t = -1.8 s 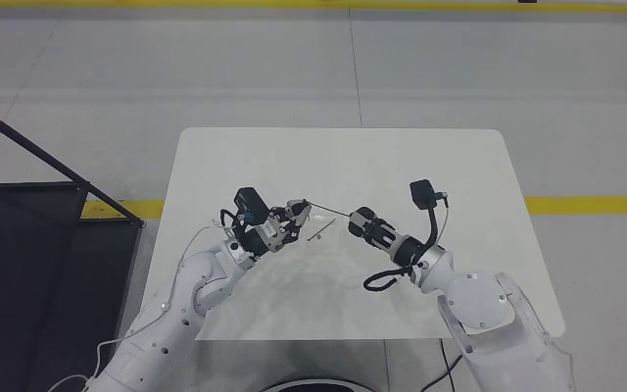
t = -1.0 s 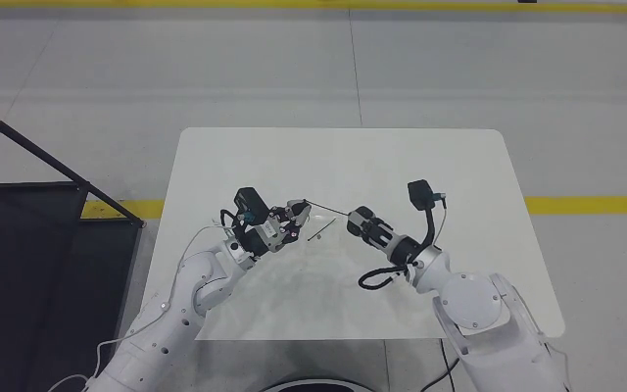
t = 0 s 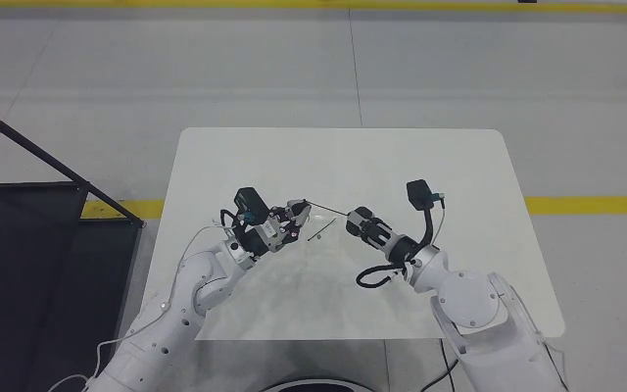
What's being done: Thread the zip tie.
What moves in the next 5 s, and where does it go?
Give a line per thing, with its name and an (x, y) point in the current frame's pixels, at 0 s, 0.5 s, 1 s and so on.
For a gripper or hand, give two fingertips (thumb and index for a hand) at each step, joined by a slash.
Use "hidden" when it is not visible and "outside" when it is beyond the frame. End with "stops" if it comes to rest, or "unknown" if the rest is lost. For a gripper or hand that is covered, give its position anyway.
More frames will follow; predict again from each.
black zip tie: (327, 208) (327, 209) (327, 209) (326, 208) (326, 206) (325, 203) (333, 204) (335, 213) (335, 218) (332, 215) (330, 212)
robot's right gripper: (348, 214)/(348, 214) (348, 214)/(348, 214) (348, 215)/(348, 215) (347, 214)/(348, 214) (347, 212)/(347, 213) (346, 209)/(346, 209) (353, 210)/(353, 210) (356, 221)/(356, 221) (352, 226)/(353, 226) (350, 220)/(350, 220) (348, 219)/(349, 219)

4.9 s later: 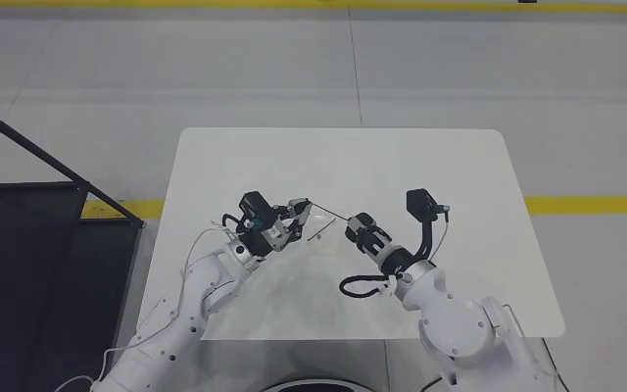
robot's right gripper: (348, 219)/(349, 219) (349, 218)/(349, 218) (347, 218)/(348, 218) (344, 215)/(345, 216) (340, 212)/(341, 212) (336, 211)/(336, 211) (332, 209)/(332, 210) (327, 210)/(327, 210) (335, 211)/(335, 211) stops

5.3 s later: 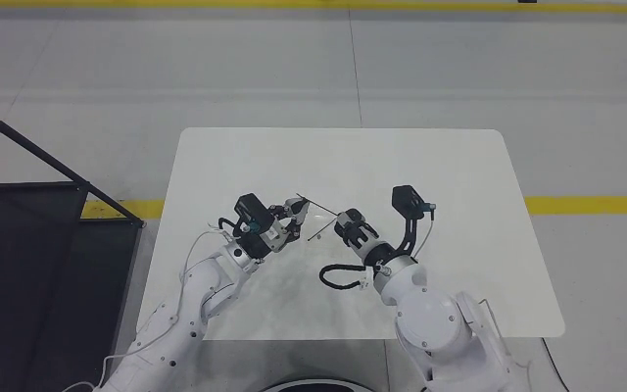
black zip tie: (318, 205) (320, 208) (320, 209) (308, 208) (312, 218) (310, 215) (311, 215) stops
robot's left gripper: (309, 200)/(309, 200) (310, 202)/(310, 202) (313, 204)/(313, 205) (306, 203)/(307, 203) (310, 211)/(311, 211) (311, 208)/(311, 209) (314, 210)/(314, 210) (313, 211)/(314, 211) (317, 213)/(317, 214) stops
robot's right gripper: (339, 214)/(339, 214) (340, 216)/(340, 216) (337, 215)/(338, 215) (340, 210)/(366, 227) (349, 243)/(382, 252) (341, 249)/(364, 245) (333, 252)/(357, 247) (321, 239)/(339, 236) (319, 238)/(337, 233) (315, 240)/(341, 234) (306, 251)/(349, 232)

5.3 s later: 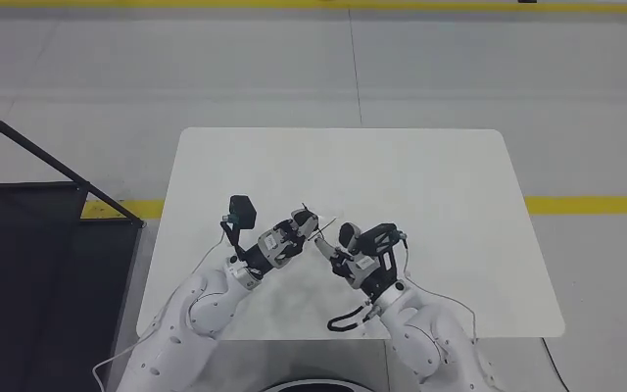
black zip tie: (313, 219) (313, 219) (313, 220) (314, 221) (316, 221) (331, 219) (341, 220) (342, 224) (343, 228) stops
black zip tie: hidden hidden hidden (309, 200) (303, 202) (333, 199) (355, 200) (355, 206) (353, 212) (347, 217) (342, 218)
robot's left gripper: (317, 215)/(317, 215) (317, 215)/(318, 216) (316, 215)/(317, 216) (310, 208)/(322, 221) (296, 209)/(307, 222) (278, 204)/(286, 216) (287, 208)/(294, 223) (286, 211)/(292, 229) (306, 228)/(292, 230) (309, 230)/(295, 228) (323, 230)/(315, 228)
robot's right gripper: (313, 244)/(344, 228) (312, 241)/(329, 232) (317, 237)/(318, 237) (321, 235)/(321, 235) (327, 231)/(327, 230) (330, 235)/(330, 234) (337, 236)/(338, 236) (342, 231)/(342, 230) (350, 234)/(350, 234) stops

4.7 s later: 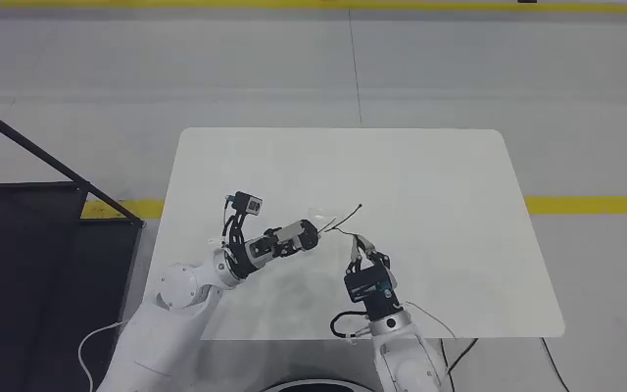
black zip tie: (344, 232) (341, 232) (338, 232) (339, 233) (354, 227) (371, 222) (377, 221) (372, 226) (366, 231) (355, 238) (349, 235)
black zip tie: (345, 219) (341, 218) (336, 218) (339, 220) (338, 233) (340, 241) (345, 242) (339, 241) (333, 241) stops
robot's left gripper: (314, 231)/(298, 226) (327, 232)/(319, 229) (327, 231)/(321, 229) (323, 231)/(323, 231) (327, 239)/(327, 239) (331, 248)/(331, 248) (332, 252)/(332, 252) (328, 241)/(320, 238) (283, 237)/(251, 235) (275, 237)/(240, 236) (275, 237)/(240, 236)
robot's right gripper: (352, 235)/(352, 235) (349, 235)/(350, 234) (347, 235)/(348, 235) (350, 234)/(350, 233) (370, 220)/(371, 219) (385, 210)/(386, 210) (396, 207)/(397, 207) (377, 215)/(377, 215) (384, 229)/(385, 229) (380, 236)/(380, 236) (360, 223)/(360, 222)

